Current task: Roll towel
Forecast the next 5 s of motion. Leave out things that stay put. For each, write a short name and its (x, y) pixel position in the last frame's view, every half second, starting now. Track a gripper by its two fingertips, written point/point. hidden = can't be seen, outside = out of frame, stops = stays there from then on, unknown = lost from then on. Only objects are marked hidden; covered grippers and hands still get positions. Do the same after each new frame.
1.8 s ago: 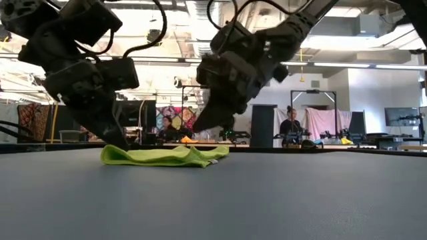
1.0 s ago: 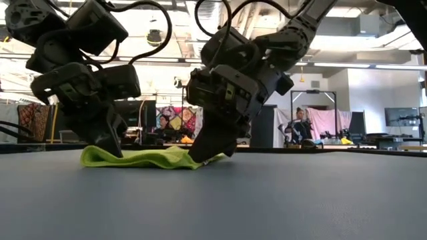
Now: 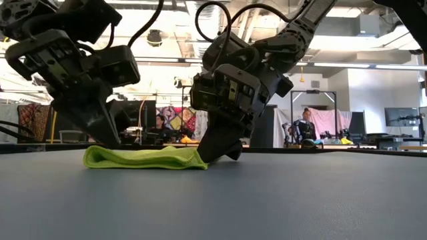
lime green towel: (149, 158) (149, 158) (148, 159) (151, 159) (161, 159) (162, 159) (163, 159) (163, 159) (163, 159) (169, 159) (176, 159)
left gripper: (116, 147)/(121, 144) (116, 141)/(121, 138) (112, 140)/(117, 137) (97, 154)/(102, 151) (101, 148)/(108, 145) (95, 139)/(112, 137) (89, 131)/(116, 129) (92, 122)/(103, 119) (92, 150)/(115, 146) (103, 165)/(128, 161) (116, 167)/(130, 163)
right gripper: (204, 163)/(198, 156) (204, 163)/(198, 156) (204, 163)/(198, 156) (202, 161)/(197, 154) (199, 148)/(193, 143) (222, 134)/(205, 129) (244, 120)/(218, 115) (228, 134)/(216, 129) (222, 141)/(211, 140) (228, 160)/(215, 155) (228, 171)/(220, 164)

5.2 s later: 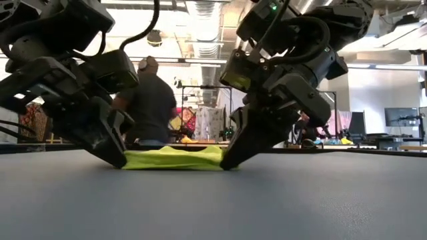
lime green towel: (177, 159) (187, 163) (191, 164) (191, 163) (191, 163) (193, 164) (193, 165) (197, 161) (206, 158) (216, 157) (220, 159)
left gripper: (121, 168)/(127, 164) (91, 160)/(99, 157) (93, 137)/(102, 139) (120, 129)/(130, 129) (84, 144)/(129, 144) (112, 172)/(136, 159) (125, 179)/(137, 167) (142, 158)/(145, 156) (159, 138)/(155, 143) (165, 137)/(160, 143) (168, 145)/(161, 149)
right gripper: (225, 170)/(222, 165) (246, 170)/(252, 165) (250, 169)/(262, 165) (250, 173)/(263, 167) (250, 173)/(263, 167) (250, 173)/(263, 168) (250, 173)/(263, 168) (252, 174)/(266, 169) (258, 174)/(274, 171) (268, 171)/(288, 171) (283, 158)/(288, 154)

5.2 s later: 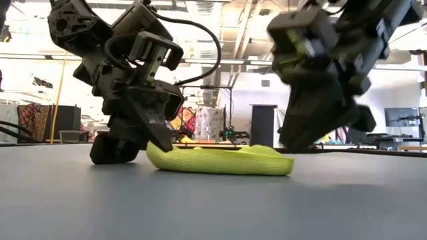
left gripper: (169, 151)/(161, 153) (177, 153)/(166, 153) (178, 153)/(167, 153) (178, 153)/(167, 153) (177, 153)/(167, 153) (175, 153)/(164, 153) (171, 150)/(161, 153) (159, 145)/(152, 151) (146, 120)/(157, 124) (146, 122)/(165, 122) (154, 146)/(169, 140)
right gripper: (290, 151)/(284, 143) (280, 123)/(276, 119) (297, 149)/(275, 141) (285, 165)/(266, 150) (276, 166)/(259, 151) (278, 179)/(269, 163) (270, 173)/(270, 165) (274, 174)/(280, 167) stops

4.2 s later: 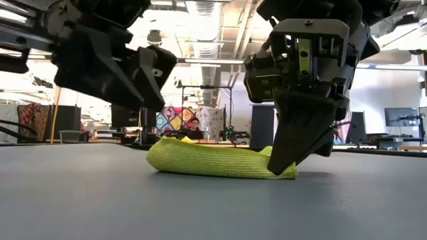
lime green towel: (220, 161) (224, 161) (227, 161) (227, 160) (214, 158) (212, 157) (213, 156) (213, 156) (213, 156) (217, 160) (218, 162)
left gripper: (141, 108)/(162, 111) (149, 132)/(166, 129) (158, 155)/(170, 148) (160, 172)/(169, 162) (138, 161)/(149, 156) (110, 146)/(126, 147) (101, 117)/(123, 131) (130, 104)/(163, 109) (125, 122)/(167, 123) (143, 153)/(175, 140) (149, 163)/(167, 152)

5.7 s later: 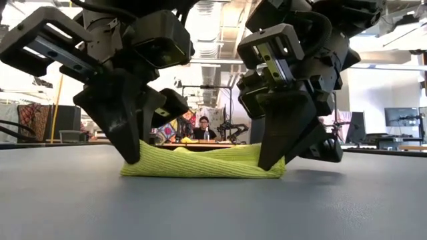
lime green towel: (204, 163) (212, 165) (210, 165) (197, 162) (199, 162) (200, 162) (200, 164) (200, 165) (204, 164) (221, 159) (225, 162)
left gripper: (133, 164)/(145, 159) (132, 168)/(144, 162) (128, 172)/(140, 165) (117, 169)/(129, 162) (123, 165)/(135, 159) (127, 163)/(139, 157) (127, 163)/(139, 157) (128, 163)/(139, 157) (128, 160)/(138, 156) (149, 143)/(146, 152) (148, 130)/(144, 147)
right gripper: (264, 170)/(276, 166) (281, 165)/(299, 172) (285, 153)/(301, 163) (294, 122)/(297, 120) (293, 121)/(278, 116) (289, 135)/(265, 125) (281, 172)/(259, 151) (269, 179)/(262, 164) (273, 173)/(278, 166) (287, 159)/(304, 164) (293, 160)/(311, 165)

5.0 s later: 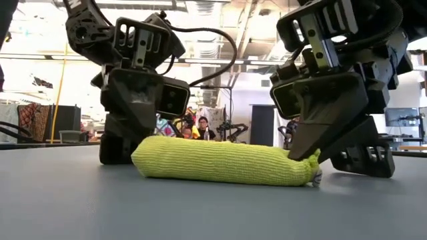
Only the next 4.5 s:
lime green towel: (225, 162) (225, 162) (225, 162) (225, 162) (226, 164) (227, 167) (225, 167) (220, 165) (214, 164) (211, 163)
left gripper: (147, 129)/(144, 147) (161, 125)/(161, 136) (167, 109)/(184, 114) (127, 117)/(167, 122) (127, 142)/(167, 138) (129, 167)/(164, 157) (131, 170)/(156, 162) (131, 168)/(151, 162) (130, 167)/(145, 163) (129, 167)/(142, 163)
right gripper: (294, 160)/(312, 165) (291, 163)/(309, 166) (290, 163)/(308, 166) (290, 163)/(308, 166) (290, 163)/(308, 166) (289, 163)/(307, 166) (290, 165)/(307, 166) (299, 170)/(308, 167) (307, 175)/(309, 168) (312, 177)/(310, 169)

